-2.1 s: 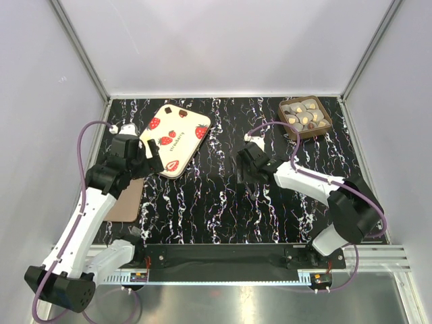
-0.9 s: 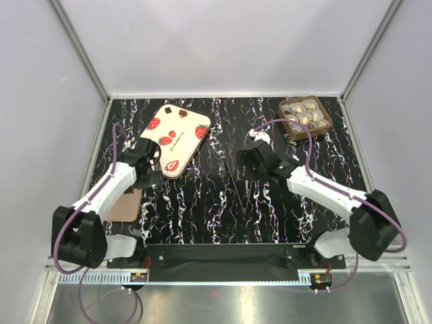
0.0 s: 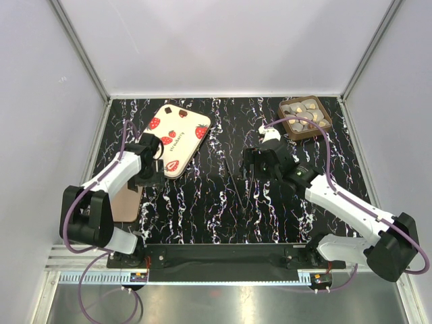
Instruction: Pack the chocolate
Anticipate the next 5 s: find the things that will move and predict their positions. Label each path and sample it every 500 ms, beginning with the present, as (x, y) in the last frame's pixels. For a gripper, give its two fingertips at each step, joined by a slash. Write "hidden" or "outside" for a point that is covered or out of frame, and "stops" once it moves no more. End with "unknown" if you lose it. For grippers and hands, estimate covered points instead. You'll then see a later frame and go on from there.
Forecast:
brown box lid: (124, 199) (124, 199) (124, 199) (120, 191) (151, 171) (189, 170) (206, 180) (212, 188) (219, 179) (238, 146) (256, 112)
robot's left gripper: (138, 191)/(157, 189) (138, 192)/(152, 190) (141, 194)/(149, 193) (138, 186)/(138, 186) (174, 157)/(174, 157) (205, 164)/(205, 164) (215, 187)/(215, 187) (219, 191)/(219, 191) (214, 181)/(214, 181) (186, 110)/(207, 114) (164, 131)/(187, 132)
robot's right gripper: (241, 170)/(260, 168) (243, 171)/(262, 168) (244, 171)/(264, 168) (243, 172)/(263, 170) (234, 162)/(251, 156) (233, 133)/(243, 112) (233, 162)/(230, 136) (227, 181)/(218, 159) (225, 179)/(224, 177) (213, 150)/(213, 148) (260, 100)/(262, 100)

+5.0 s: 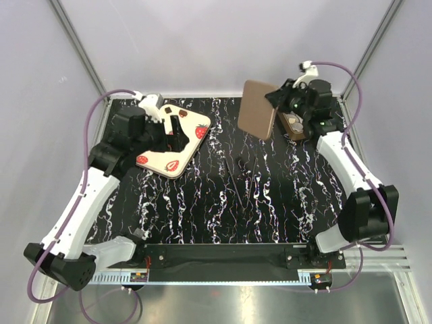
brown box lid: (258, 109) (285, 100) (299, 95) (305, 98) (305, 106) (307, 109) (307, 112) (308, 117) (306, 121) (298, 129) (285, 135)
brown box of chocolates: (305, 117) (305, 117) (305, 117) (305, 117) (305, 117) (306, 119) (307, 121) (308, 125) (309, 128) (309, 132) (310, 135)
robot's left gripper: (165, 137)/(188, 139) (171, 153)/(193, 157) (172, 155)/(193, 159) (172, 154)/(193, 158) (172, 154)/(193, 158) (173, 155)/(194, 159) (173, 155)/(194, 159) (173, 156)/(194, 160) (173, 156)/(194, 161) (170, 154)/(192, 158) (170, 146)/(192, 148)
robot's right gripper: (267, 96)/(269, 96) (308, 86)/(309, 87) (320, 84)/(321, 85) (321, 97)/(321, 99) (323, 106)/(323, 107) (325, 110)/(325, 113) (326, 114)/(326, 118) (327, 121)/(328, 127) (327, 125)/(328, 131) (318, 134)/(319, 139) (299, 139)/(300, 144)

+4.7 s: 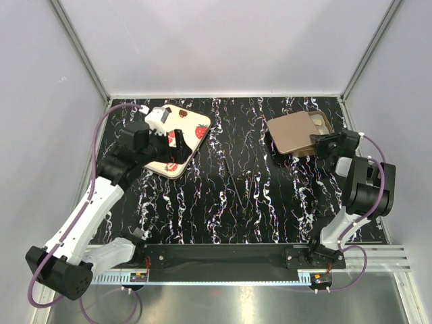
brown box lid: (294, 132) (279, 137) (277, 130) (290, 112) (310, 113) (314, 126) (316, 133) (314, 136) stops
robot's left gripper: (170, 147)/(191, 150) (171, 146)/(193, 148) (171, 145)/(193, 147) (182, 126)/(204, 127) (230, 122)/(249, 121) (258, 132)/(275, 130) (273, 135)/(289, 132) (273, 136)/(289, 133) stops
robot's right gripper: (311, 137)/(312, 142) (297, 140)/(298, 144) (285, 139)/(285, 142) (309, 108)/(309, 110) (333, 115)/(333, 116) (332, 129)/(332, 130) (334, 138)/(333, 139) (332, 141)/(332, 143) (331, 147)/(330, 151) (333, 151)/(334, 159) (334, 151)/(334, 152)

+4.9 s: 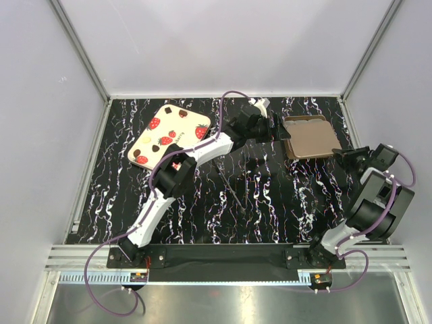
brown box lid: (314, 140) (314, 136) (316, 130) (315, 129) (311, 128) (309, 134) stops
robot's left gripper: (274, 139)/(289, 136) (275, 139)/(290, 136) (273, 139)/(289, 138) (278, 129)/(292, 127) (277, 134)/(291, 131) (277, 133)/(291, 130) (279, 133)/(293, 132) stops
robot's right gripper: (334, 152)/(334, 153) (333, 150)/(333, 152) (337, 143)/(336, 144) (335, 143)/(334, 144) (330, 142)/(330, 143) (328, 147)/(328, 148) (329, 149)/(329, 155) (330, 149)/(330, 153) (332, 146)/(331, 147) (329, 146)/(327, 150) (330, 145)/(328, 154)

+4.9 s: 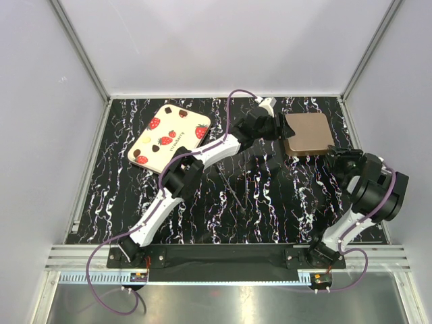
robot's right gripper: (329, 146)/(328, 154) (331, 148)/(331, 157) (316, 155)/(317, 155) (315, 152)/(315, 153) (315, 151)/(315, 151) (316, 147)/(316, 147) (315, 145)/(315, 145) (311, 151)/(311, 151) (308, 146)/(308, 146) (309, 142)/(309, 142) (312, 127)/(313, 129)

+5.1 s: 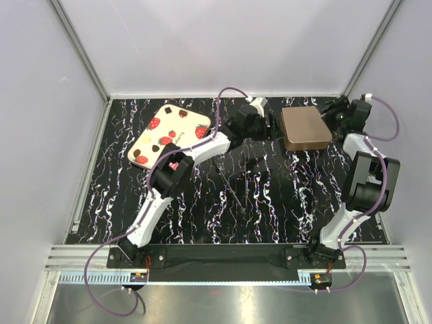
brown box lid: (306, 125) (306, 125) (296, 124) (280, 122) (271, 124) (272, 125) (279, 131) (290, 144) stops
brown box of chocolates: (306, 130) (306, 130) (296, 129) (280, 127) (271, 128) (272, 129) (278, 135) (290, 148) stops
robot's left gripper: (268, 134)/(282, 134) (252, 123)/(266, 122) (253, 124)/(266, 123) (247, 115)/(261, 113) (234, 111)/(247, 108) (244, 116)/(253, 114) (251, 125)/(259, 124) (259, 139)/(269, 138) (259, 129)/(271, 129) (257, 139)/(269, 140) (258, 138)/(268, 138)
robot's right gripper: (317, 107)/(322, 117) (318, 112)/(328, 120) (317, 118)/(322, 122) (293, 117)/(298, 118) (284, 119)/(289, 119) (283, 120)/(289, 120) (296, 113)/(306, 119) (316, 118)/(326, 127) (310, 145)/(317, 154) (305, 149)/(311, 158) (302, 150)/(306, 158)

